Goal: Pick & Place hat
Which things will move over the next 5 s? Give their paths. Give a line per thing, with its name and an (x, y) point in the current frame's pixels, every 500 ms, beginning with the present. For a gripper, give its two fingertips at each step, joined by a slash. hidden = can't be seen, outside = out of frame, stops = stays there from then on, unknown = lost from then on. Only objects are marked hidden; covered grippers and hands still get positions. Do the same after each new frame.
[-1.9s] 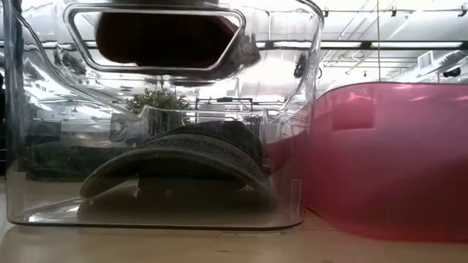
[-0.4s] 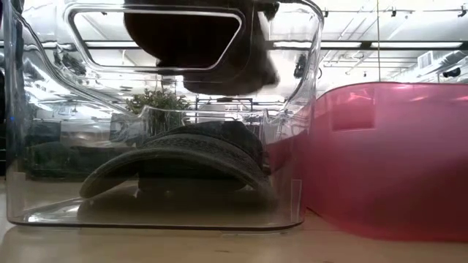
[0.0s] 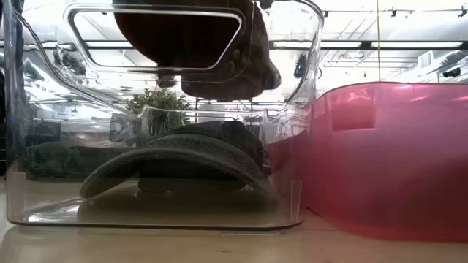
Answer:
maroon cap: (200, 44) (200, 44) (203, 44) (230, 52) (261, 61) (315, 77) (388, 101) (391, 131) (394, 162) (395, 174) (395, 178)
clear plastic bin: (162, 117) (162, 117) (162, 117) (162, 117) (162, 117) (162, 117) (161, 117) (155, 117) (150, 117) stops
robot's left gripper: (179, 4)/(179, 4) (179, 3)/(179, 3) (182, 2)/(182, 2) (183, 1)/(182, 1) outside stops
robot's right gripper: outside (215, 6)/(217, 20) (212, 8)/(213, 25) (210, 15)/(210, 16) (233, 36)/(233, 36) (340, 37)/(340, 37) (415, 69)/(415, 69) (402, 145)/(402, 145) (386, 129)/(376, 139) (399, 68)/(379, 97) outside/(355, 23)

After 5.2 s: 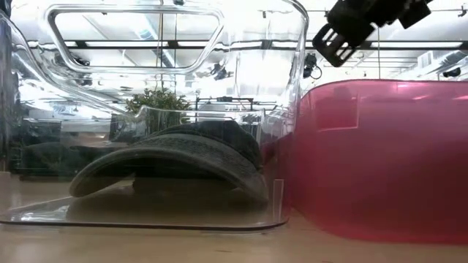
robot's left gripper: outside (191, 0)/outside outside outside outside outside outside (173, 23)/(166, 26) (157, 46)/(155, 54) (134, 87)/(134, 87) (142, 113)/(141, 114)
robot's right gripper: outside/(338, 16) outside outside outside outside (400, 10)/(385, 20) (408, 48)/(390, 55) stops

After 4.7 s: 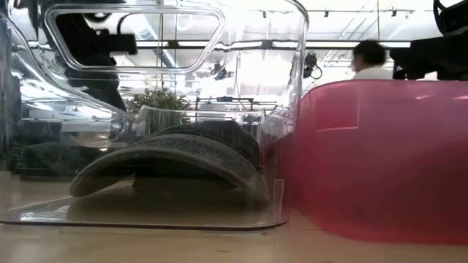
dark cap with gray brim: (174, 162) (174, 162) (174, 162) (174, 162) (174, 162) (174, 162) (174, 162) (174, 162) (172, 162) (163, 162) (167, 162)
charcoal cap: (84, 159) (84, 159) (84, 159) (84, 159) (84, 156) (116, 118) (139, 45) (154, 42) (164, 85) (175, 108) (177, 107)
robot's left gripper: (128, 110)/(128, 112) (134, 122)/(131, 125) (107, 146)/(107, 153) (98, 158)/(100, 163) (95, 158)/(95, 158) (128, 104)/(128, 104) (161, 29)/(161, 28) outside (197, 80)/(196, 79) (197, 135)/(197, 134) (200, 135)/(198, 133)

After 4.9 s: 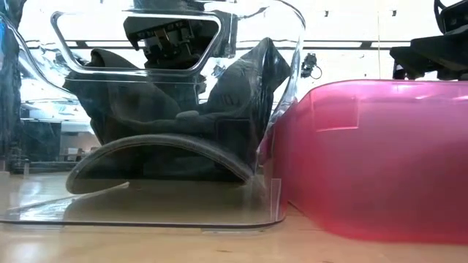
dark cap with gray brim: (167, 162) (167, 162) (167, 162) (165, 162) (156, 162) stops
charcoal cap: (177, 108) (175, 103) (174, 101) (172, 107) (168, 110) (167, 104) stops
clear plastic bin: (146, 118) (146, 118) (146, 118) (145, 117) (137, 116) stops
robot's left gripper: (200, 135)/(199, 133) (196, 108)/(193, 101) (241, 57)/(242, 47) (223, 98)/(215, 84) (221, 125)/(215, 110) (231, 69)/(226, 52) (212, 49)/(210, 42) (204, 76)/(206, 77) (191, 126)/(193, 129) (192, 141)/(194, 142) (194, 145)/(197, 146)

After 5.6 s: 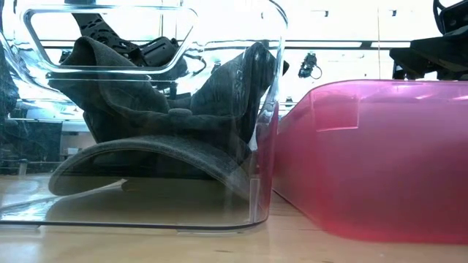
dark gray cap: hidden hidden hidden hidden (209, 77) (205, 31) (187, 22) (169, 14) (162, 19) (160, 32) (164, 45)
robot's left gripper: (188, 154)/(191, 155) (196, 174)/(199, 176) (200, 159)/(200, 159) (206, 102)/(206, 102) (200, 35)/(200, 35) outside outside outside outside outside outside

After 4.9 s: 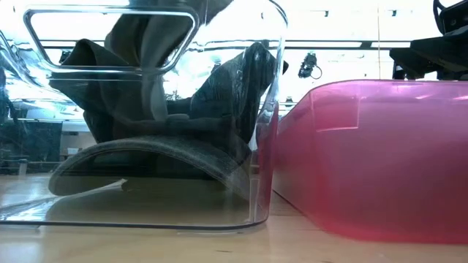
dark cap with gray brim: (152, 163) (152, 163) (152, 163) (141, 163) (123, 163) (117, 164) (117, 164) (117, 164) (99, 164) (105, 161) (117, 157)
charcoal cap: (167, 104) (168, 105) (169, 106) (160, 105) (144, 102) (137, 101) (136, 101) (136, 102) (118, 103) (118, 104) (124, 104)
dark gray cap: (159, 42) (184, 58) (209, 74) (207, 75) (198, 65) (198, 56) (201, 53) (199, 62) (166, 86) (163, 98) (170, 106)
clear plastic bin: (134, 117) (134, 117) (134, 117) (128, 116) (121, 115) (118, 115) (118, 115) (119, 115) (109, 115) (118, 113) (133, 111)
robot's left gripper: outside (187, 57)/(187, 56) (208, 110)/(208, 110) (207, 115)/(207, 115) (201, 102)/(198, 101) (201, 47)/(200, 42) outside (226, 2)/outside (205, 79)/(202, 71) (205, 88)/(203, 81) (224, 136)/(223, 133)

